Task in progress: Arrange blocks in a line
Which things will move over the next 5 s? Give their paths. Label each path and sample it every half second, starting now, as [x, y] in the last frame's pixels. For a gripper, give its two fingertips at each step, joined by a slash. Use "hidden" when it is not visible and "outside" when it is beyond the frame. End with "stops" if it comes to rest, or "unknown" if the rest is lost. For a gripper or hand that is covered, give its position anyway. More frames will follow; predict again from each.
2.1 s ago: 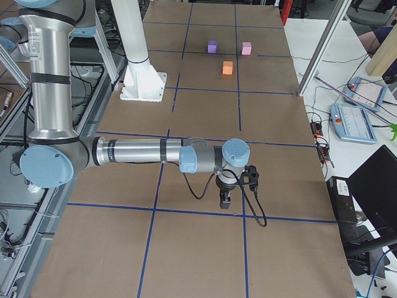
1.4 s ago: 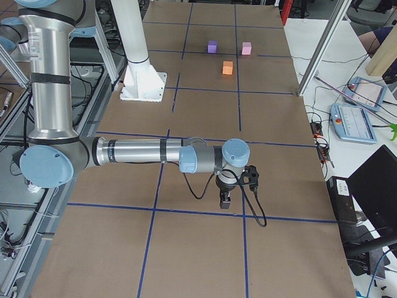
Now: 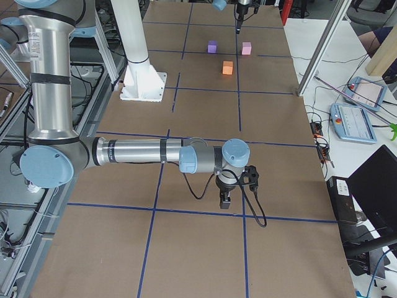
orange block: [228, 68] [228, 68] [228, 68] [228, 68] [228, 68] [228, 68] [228, 67] [233, 54] [239, 42] [237, 38] [234, 38]
robot's left gripper: [236, 30]/[234, 35] [233, 42]/[232, 49] [228, 52]/[228, 59] [225, 59]/[225, 66] [225, 62]/[224, 70] [224, 65]/[224, 72] [223, 68]/[222, 74] [228, 62]/[227, 66] [234, 44]/[234, 48] [232, 37]/[231, 40] [230, 39]/[229, 42]

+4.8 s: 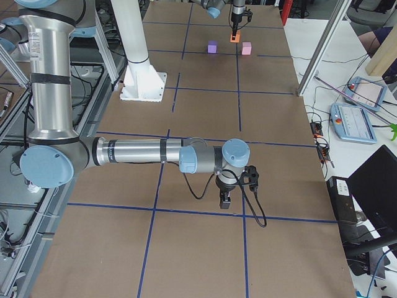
orange block: [235, 36] [234, 40] [232, 44] [231, 46] stops
robot's left gripper: [230, 38]/[230, 41] [229, 41]/[228, 45] [227, 46]/[226, 50] stops

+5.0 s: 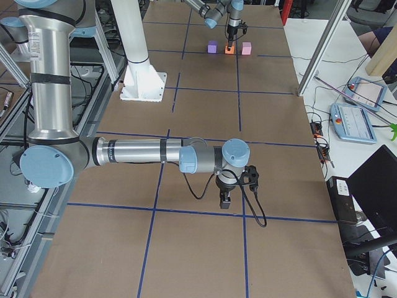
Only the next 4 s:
robot's left gripper: [225, 46]/[225, 52] [227, 33]/[226, 38] [226, 16]/[227, 21] [232, 0]/[230, 6] outside outside stops

